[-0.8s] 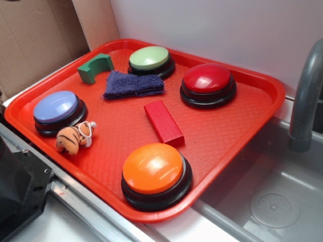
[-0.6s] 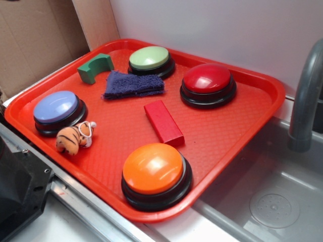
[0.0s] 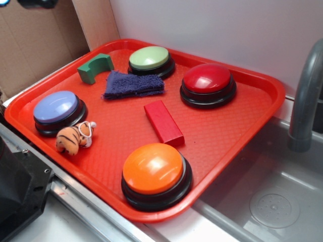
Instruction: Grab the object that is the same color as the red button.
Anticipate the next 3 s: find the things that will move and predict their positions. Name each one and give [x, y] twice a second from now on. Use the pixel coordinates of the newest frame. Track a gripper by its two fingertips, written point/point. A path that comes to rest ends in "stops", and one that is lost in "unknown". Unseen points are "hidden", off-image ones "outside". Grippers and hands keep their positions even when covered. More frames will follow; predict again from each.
red rectangular block: [164, 125] [164, 125] [164, 125] [164, 125] [163, 125] [160, 124] [151, 111]
robot's right gripper: [8, 8]/[45, 8] [57, 53]/[105, 39] [110, 94]/[154, 82] [137, 117]/[178, 106] [146, 130]/[185, 120] [150, 134]/[178, 126] [141, 119]/[169, 118]

